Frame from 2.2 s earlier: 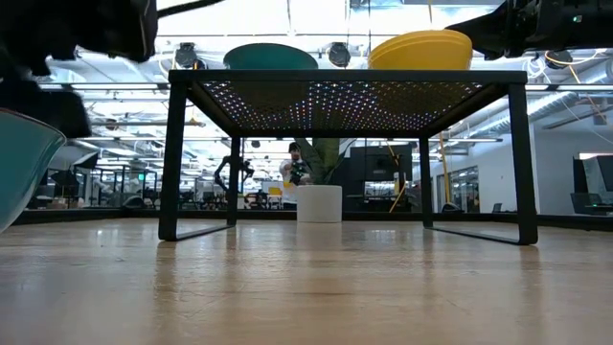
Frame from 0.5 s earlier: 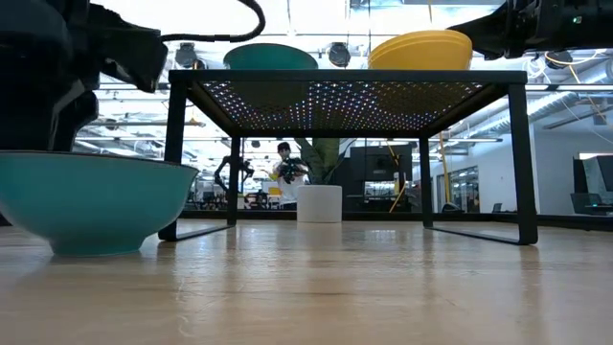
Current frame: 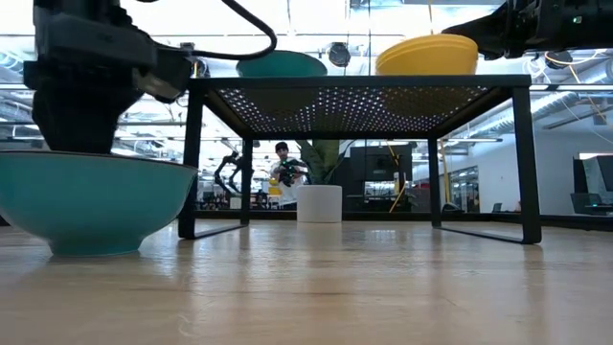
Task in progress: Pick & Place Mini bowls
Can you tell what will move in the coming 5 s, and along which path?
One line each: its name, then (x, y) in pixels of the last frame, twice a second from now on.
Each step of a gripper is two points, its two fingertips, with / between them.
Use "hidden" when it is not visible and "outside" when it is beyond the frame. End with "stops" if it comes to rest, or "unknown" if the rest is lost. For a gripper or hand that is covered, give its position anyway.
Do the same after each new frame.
teal bowl: (94, 197) (93, 199) (93, 200) (117, 154) (177, 37) hidden hidden hidden hidden hidden hidden
robot's left gripper: (90, 191)/(100, 188) (84, 192)/(93, 185) (80, 188)/(81, 187) (70, 169)/(70, 169) (156, 44)/(156, 44) outside outside outside outside outside outside

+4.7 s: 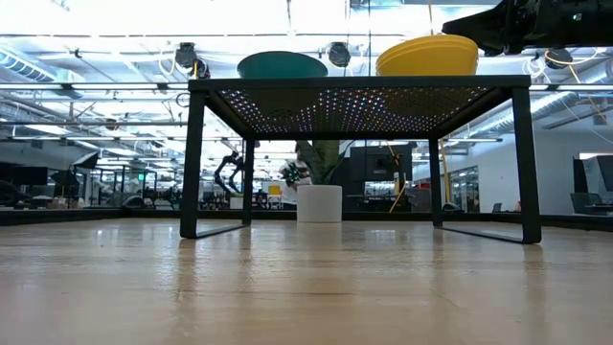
teal bowl: hidden (284, 14) (282, 17) (278, 22) (276, 28) (275, 35) (276, 46) (281, 66) stops
robot's left gripper: outside (265, 11)/(265, 11) (269, 36)/(269, 36) (267, 33)/(268, 33) (262, 45)/(262, 44) (264, 46)/(264, 46) (263, 53)/(263, 52) (270, 76)/(271, 76) (269, 85)/(272, 81) (267, 82)/(271, 74) (255, 64)/(259, 55)

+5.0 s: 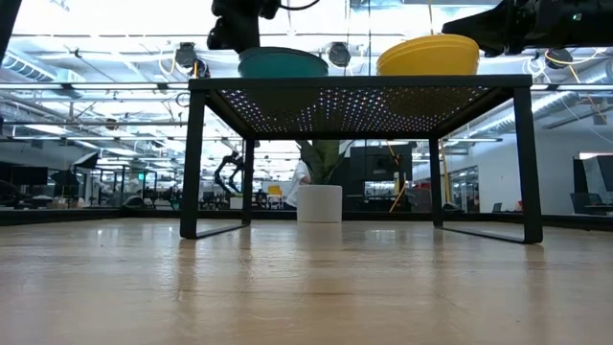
teal bowl: hidden hidden hidden hidden hidden hidden hidden hidden hidden (11, 190) (26, 197)
robot's left gripper: (255, 64)/(259, 55) (209, 45)/(214, 36) outside outside outside outside outside outside outside outside (102, 106)/(121, 95)
robot's right gripper: (444, 29)/(444, 29) (444, 29)/(444, 29) (445, 24)/(445, 24) (449, 21)/(449, 21) (457, 8)/(457, 8) (457, 14)/(457, 14) stops

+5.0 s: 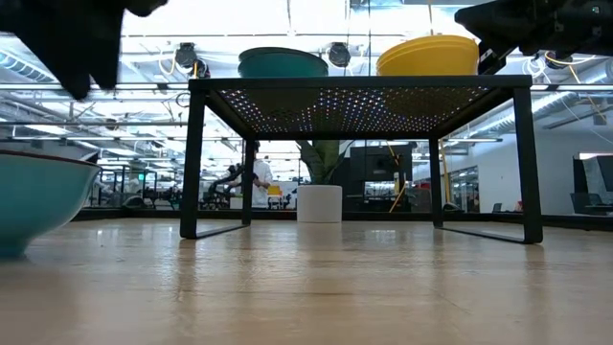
teal bowl: (27, 197) (27, 197) (27, 198) (29, 198) (34, 199) (49, 201) (52, 202) (55, 202) stops
robot's left gripper: (94, 100)/(116, 87) (21, 100)/(44, 81) outside outside (14, 197)/(19, 195) (22, 193)/(23, 192) (23, 193)/(23, 193) (34, 192)/(35, 192) stops

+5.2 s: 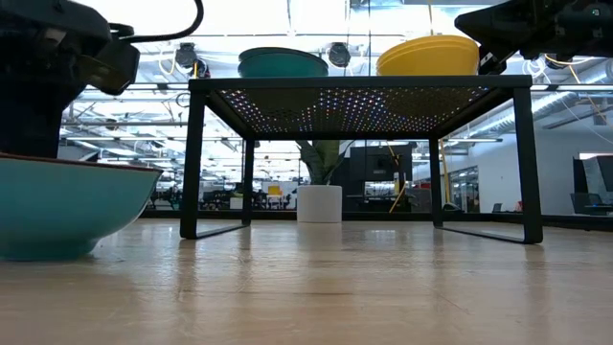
teal bowl: (283, 68) (283, 68) (283, 68) (283, 68) (283, 68) (283, 68) (283, 68) (283, 68) (292, 62) (300, 60) (300, 60)
teal bowl: (57, 202) (57, 202) (57, 201) (57, 201) (83, 120) hidden (266, 7) (276, 33) (292, 50) (297, 47) (293, 40)
robot's left gripper: (36, 192)/(36, 192) (36, 192)/(36, 191) (36, 192)/(37, 191) (36, 192)/(37, 191) (62, 176)/(62, 175) outside outside (256, 56)/(256, 56) (263, 80)/(264, 79) (266, 64)/(270, 60) (263, 51)/(267, 47)

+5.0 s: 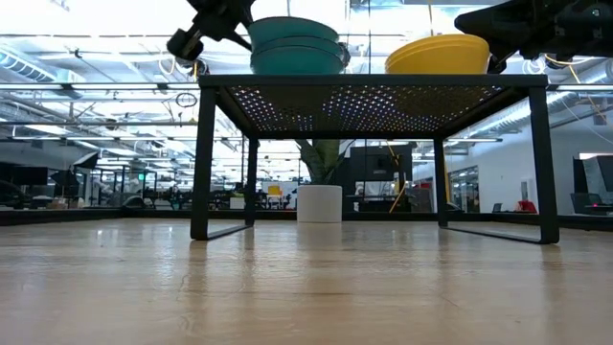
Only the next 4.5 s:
robot's left gripper: (263, 51)/(267, 47) (263, 48)/(266, 43) (261, 49)/(264, 45) (261, 48)/(265, 43) (255, 51)/(271, 25) outside outside (156, 7)/outside (156, 50)/(124, 24) (160, 77)/(135, 53)
robot's right gripper: (458, 20)/(458, 20) (458, 21)/(458, 21) (458, 20)/(458, 20) (458, 20)/(458, 20) (458, 20)/(458, 20) (457, 21)/(457, 21) (458, 32)/(458, 32) (471, 33)/(471, 33) (491, 74)/(491, 74) (497, 80)/(497, 80)

